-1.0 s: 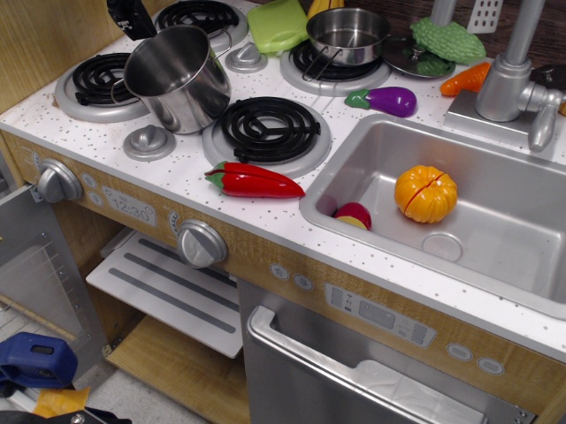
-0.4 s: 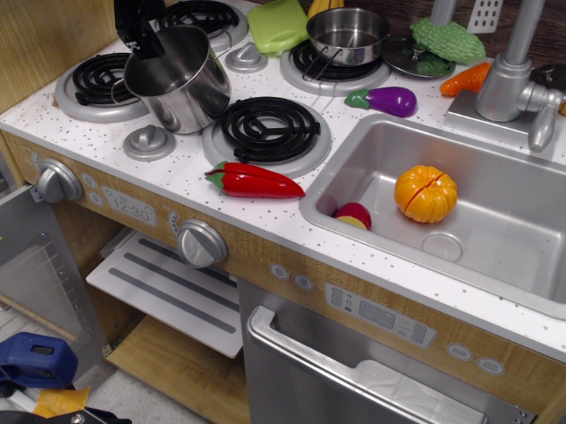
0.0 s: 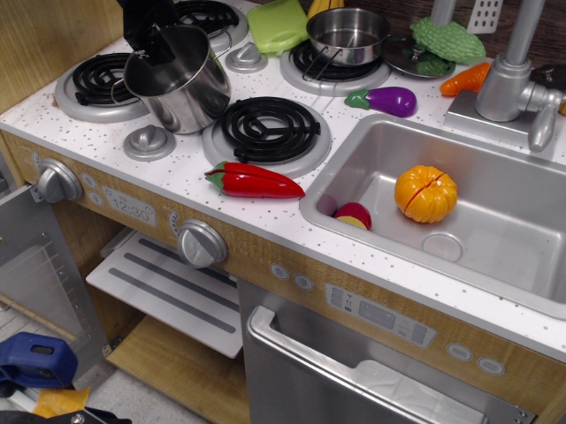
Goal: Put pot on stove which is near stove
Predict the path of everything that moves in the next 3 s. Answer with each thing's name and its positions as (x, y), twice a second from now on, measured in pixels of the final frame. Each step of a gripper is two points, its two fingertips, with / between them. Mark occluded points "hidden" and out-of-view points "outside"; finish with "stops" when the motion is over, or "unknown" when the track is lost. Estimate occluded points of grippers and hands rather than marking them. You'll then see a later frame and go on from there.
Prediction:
tall steel pot: (176, 79) (177, 79) (170, 76) (135, 61) (121, 54) (112, 49) (103, 44)
black robot gripper: (163, 64)/(141, 51) (161, 58)/(149, 52) (156, 49)/(149, 45) (134, 28)/(128, 24) (122, 20)/(116, 16) (113, 14)/(107, 11) (103, 9)/(98, 5)

